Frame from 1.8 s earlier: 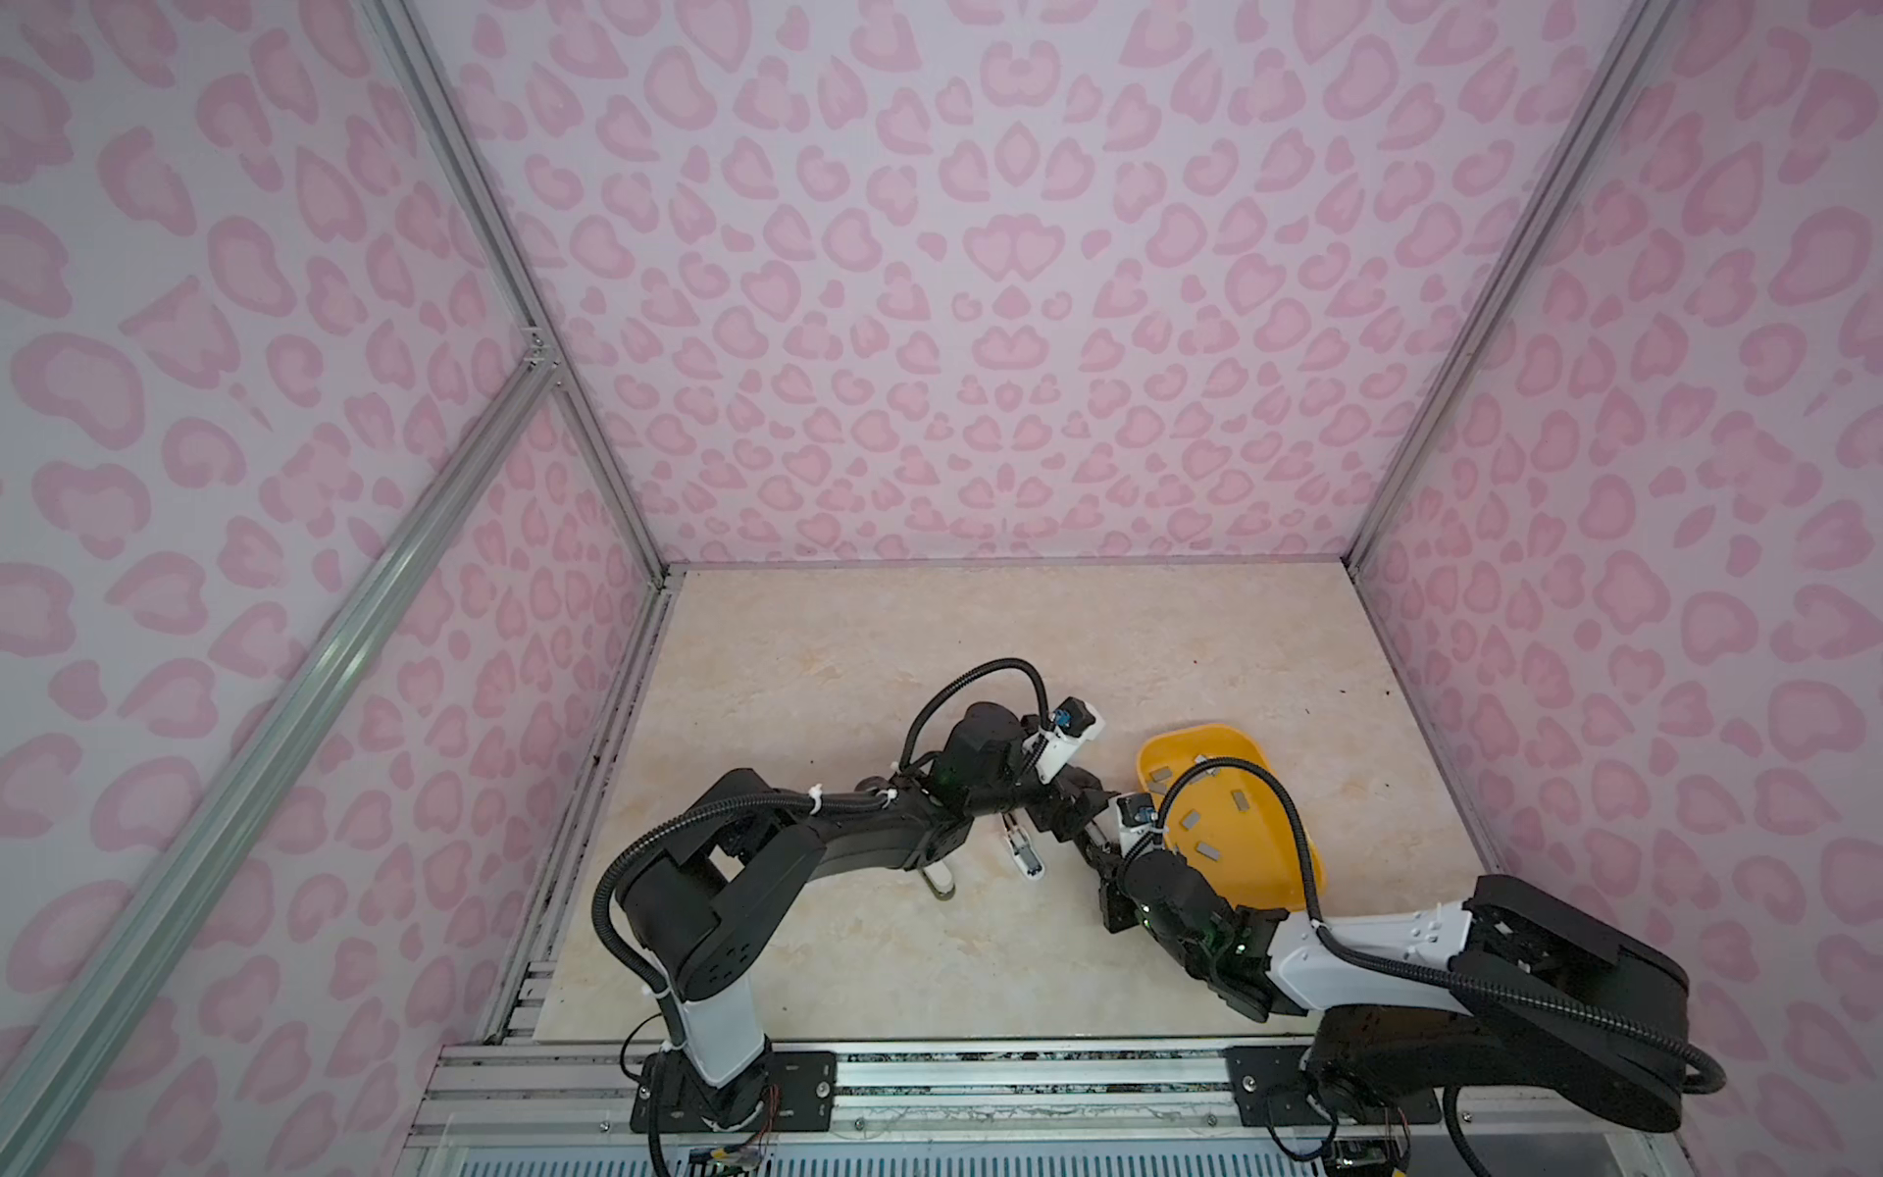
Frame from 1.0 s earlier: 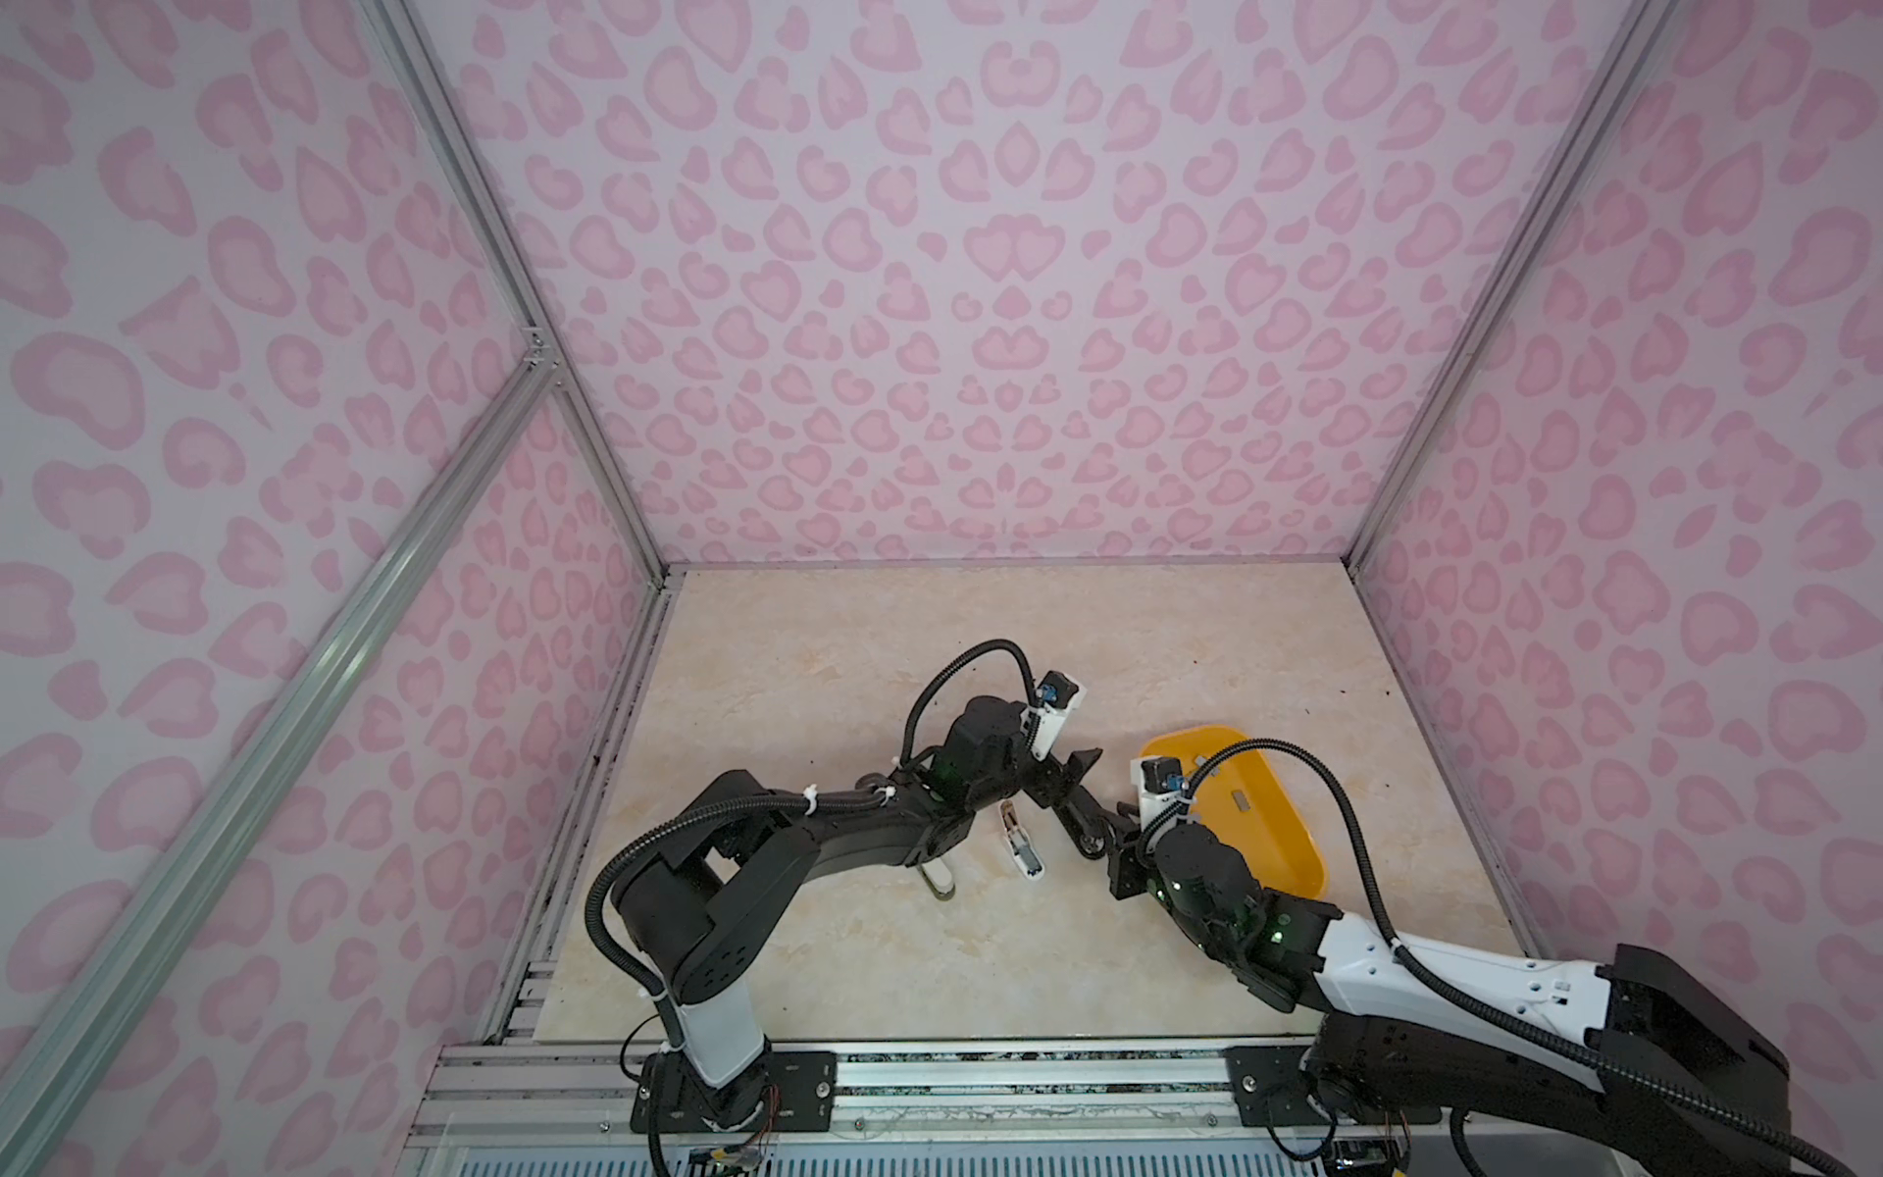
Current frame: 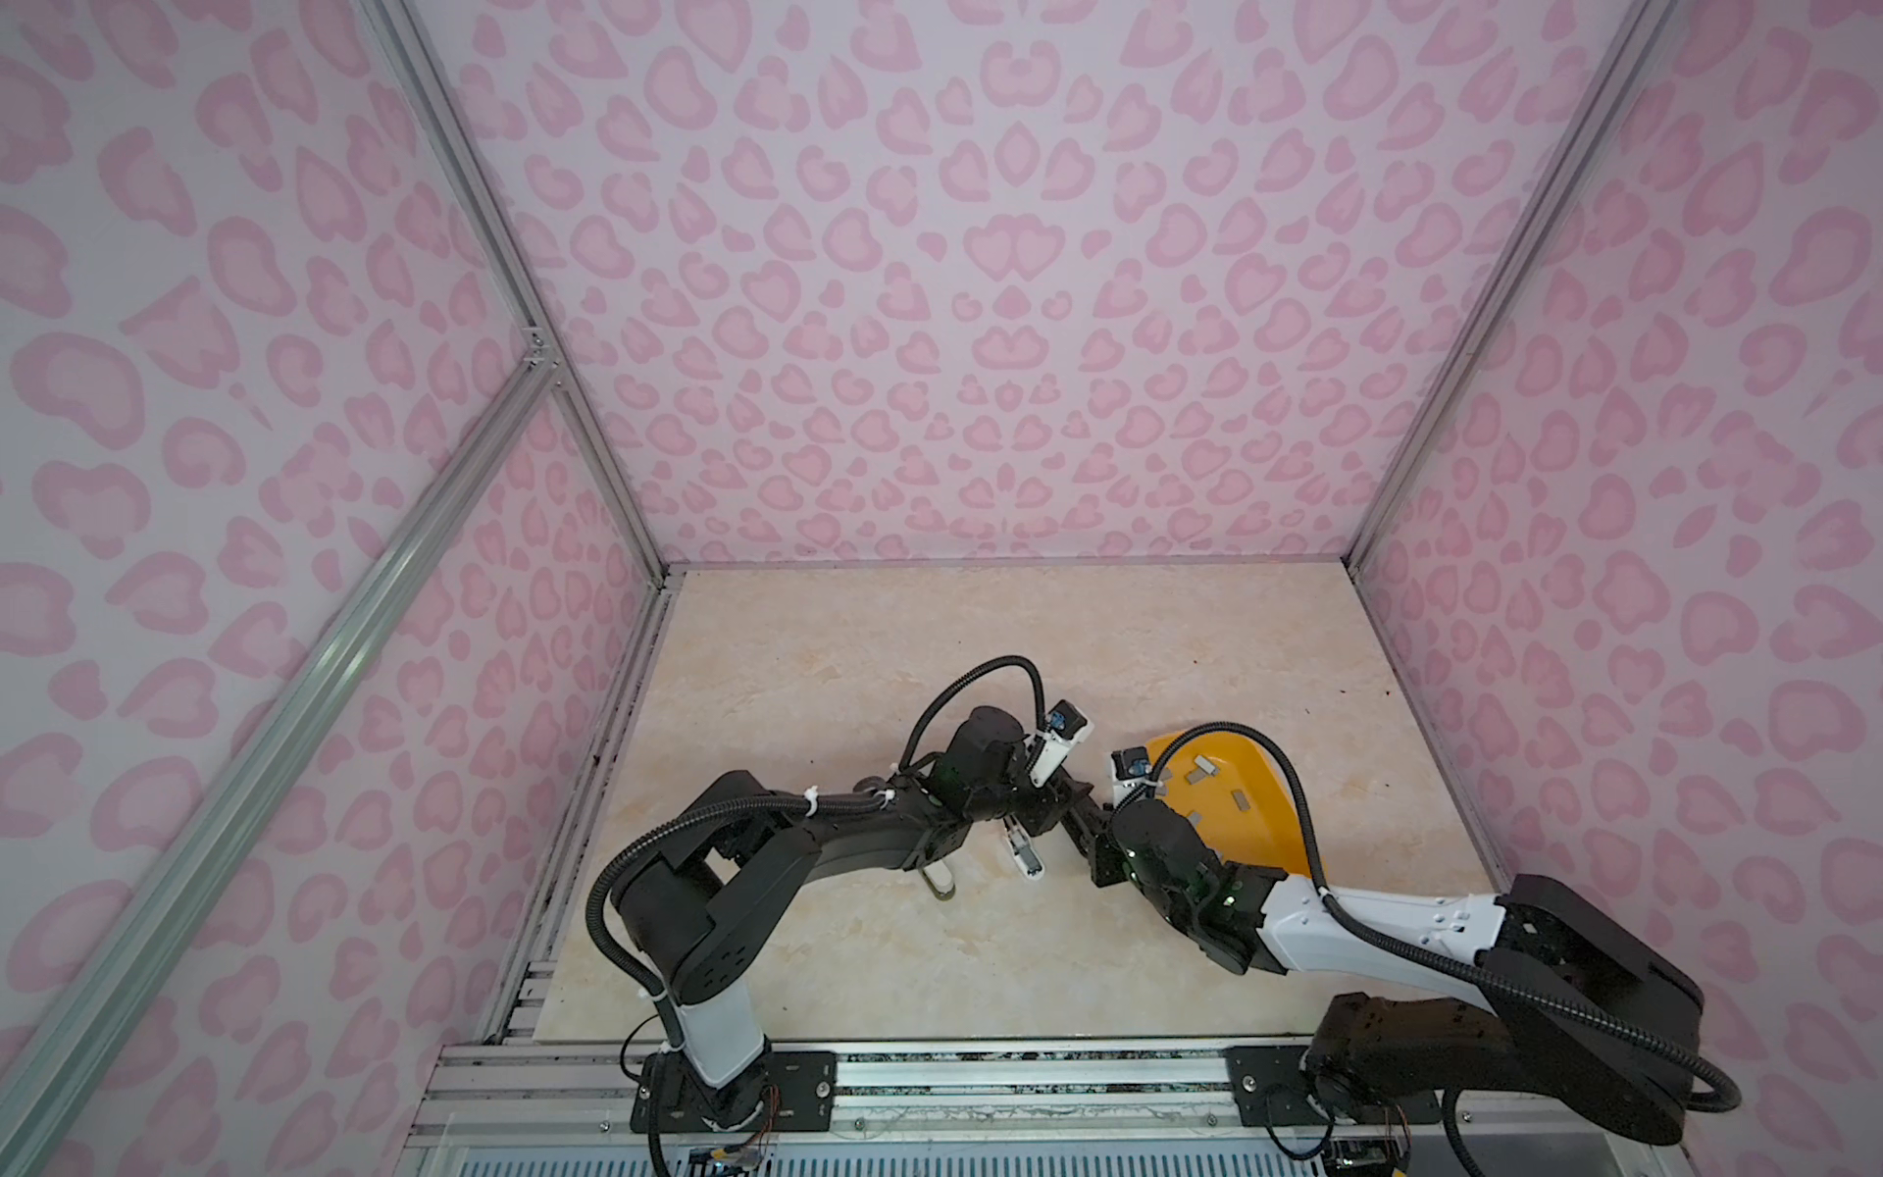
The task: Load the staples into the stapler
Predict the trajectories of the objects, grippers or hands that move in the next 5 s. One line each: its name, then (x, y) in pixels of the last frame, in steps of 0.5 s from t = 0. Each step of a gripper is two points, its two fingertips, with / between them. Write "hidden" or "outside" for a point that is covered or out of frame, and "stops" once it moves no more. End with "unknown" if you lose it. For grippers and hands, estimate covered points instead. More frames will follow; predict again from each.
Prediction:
robot's left gripper: (1068, 760)/(1092, 791) (1071, 772)/(1092, 800) (1072, 774)/(1092, 801) (1013, 722)/(1052, 752) (906, 739)/(974, 759) (891, 747)/(955, 760) (903, 746)/(966, 760) (906, 757)/(970, 766) (906, 752)/(966, 755) (944, 766)/(995, 779) (967, 786)/(1012, 808)
robot's right gripper: (1088, 814)/(1103, 811) (1088, 815)/(1103, 813) (1088, 816)/(1102, 814) (1075, 817)/(1105, 808) (1029, 880)/(1064, 857) (1020, 888)/(1053, 864) (1017, 879)/(1042, 862) stops

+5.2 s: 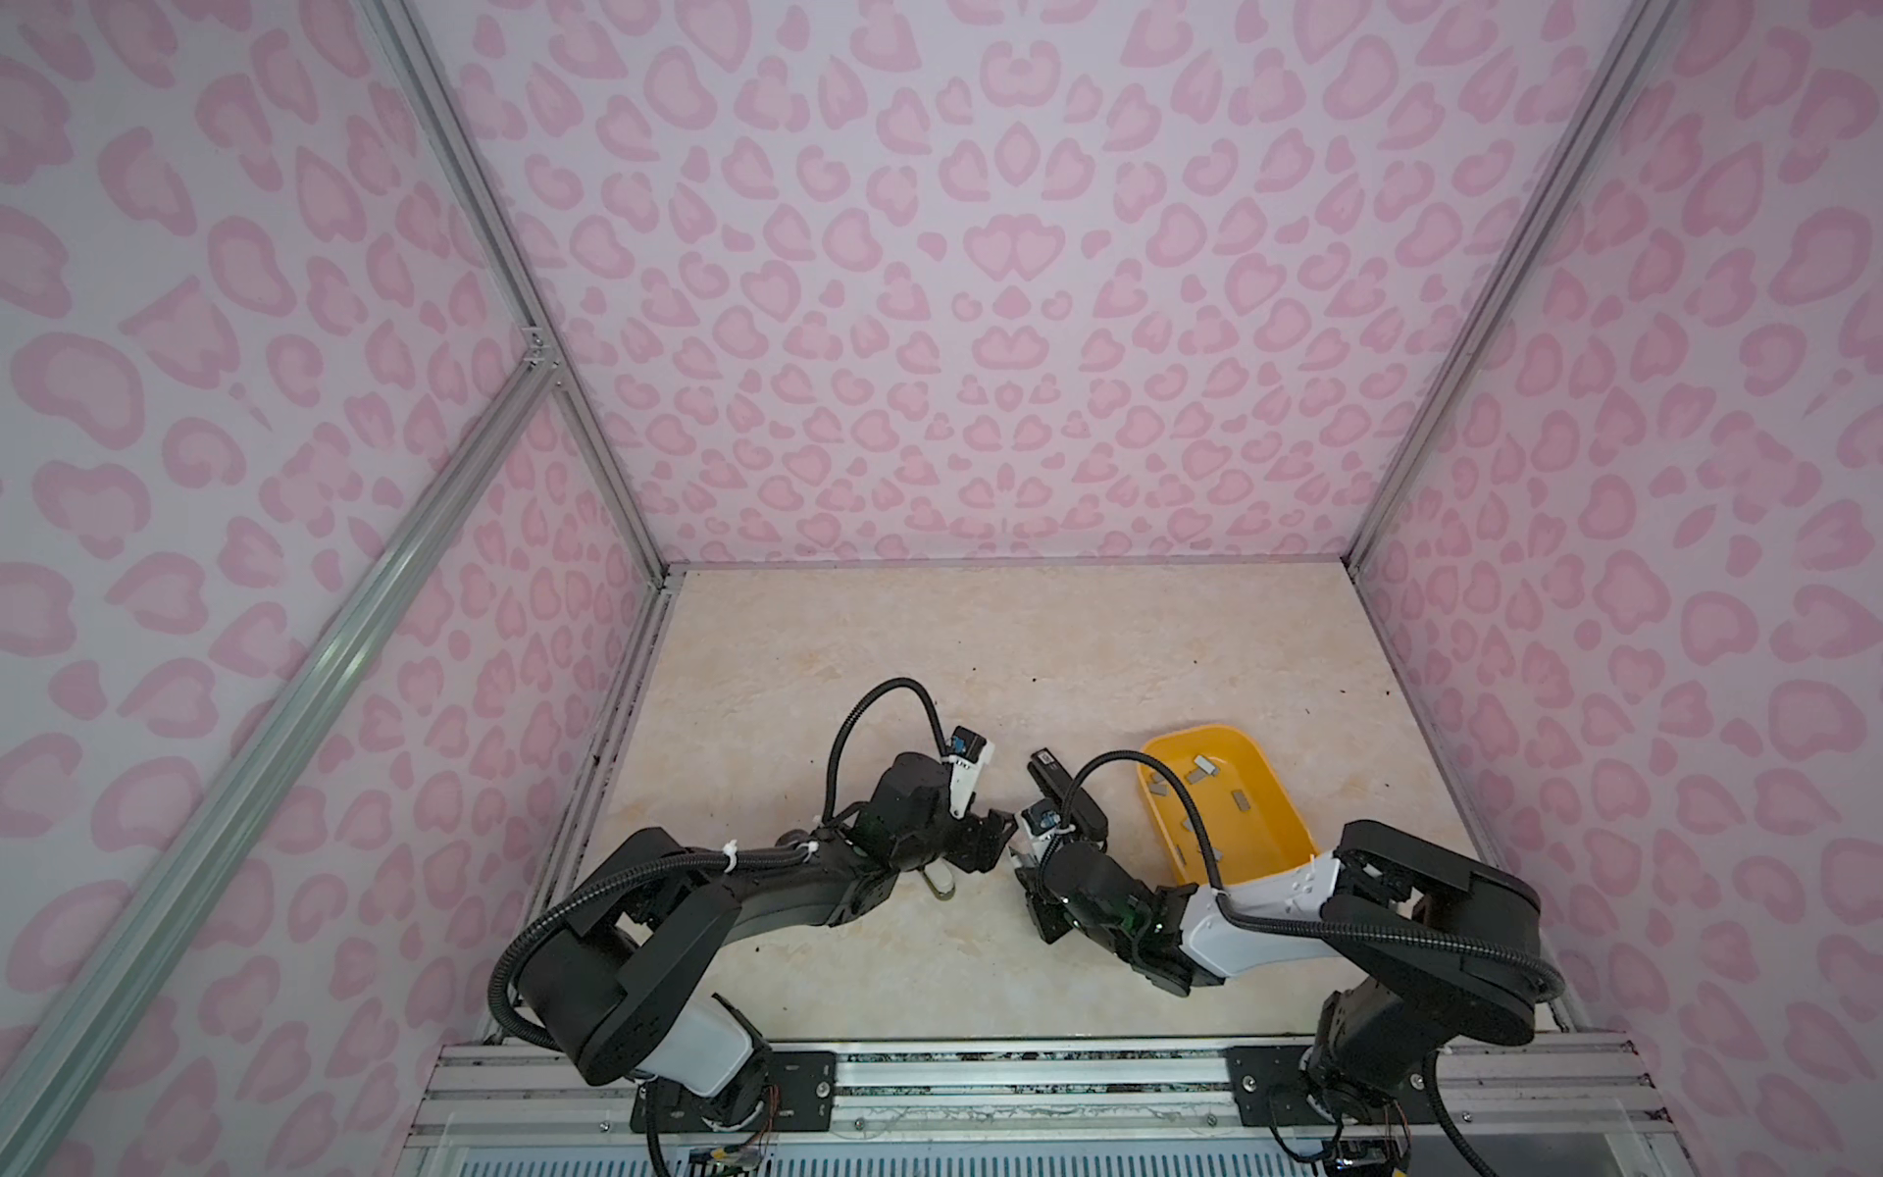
robot's right gripper: (1019, 873)/(1034, 864) (1021, 866)/(1045, 851) (1036, 836)/(1051, 828) (1023, 839)/(1037, 831) stops

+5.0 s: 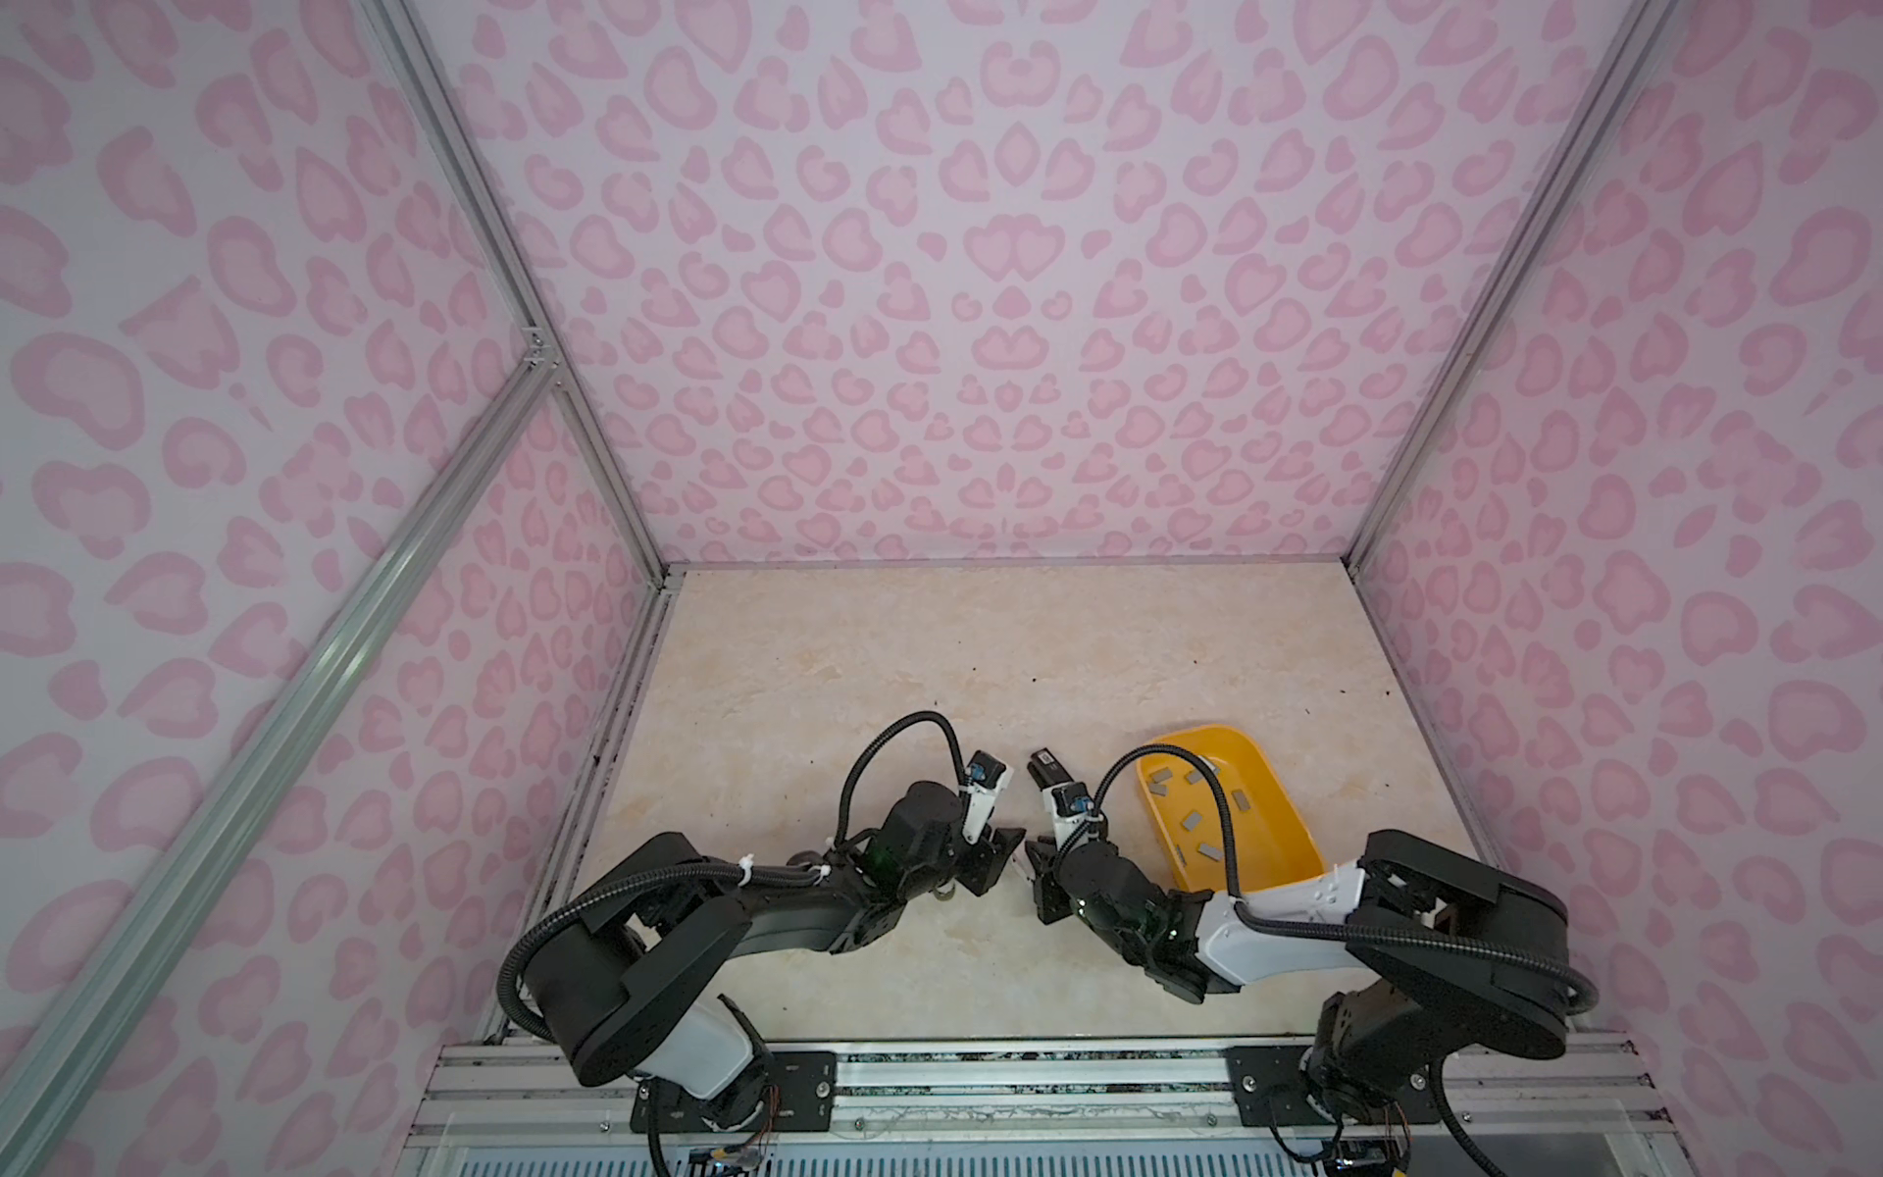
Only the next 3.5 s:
yellow tray of staples: (1230, 824) (1230, 824) (1230, 824) (1224, 825) (1185, 836) (1162, 842) stops
robot's left gripper: (995, 812)/(1025, 835) (890, 683)/(971, 695) (680, 733)/(762, 705) (666, 769)/(742, 734) (664, 790)/(737, 751) (667, 767)/(739, 731) (684, 744)/(755, 719) (707, 732)/(779, 716)
robot's right gripper: (1028, 845)/(1038, 841) (1102, 711)/(1133, 711) (1307, 702)/(1374, 725) (1320, 779)/(1351, 805) (1237, 800)/(1257, 823) (1316, 739)/(1350, 759) (1247, 737)/(1288, 739) (1239, 709)/(1313, 716)

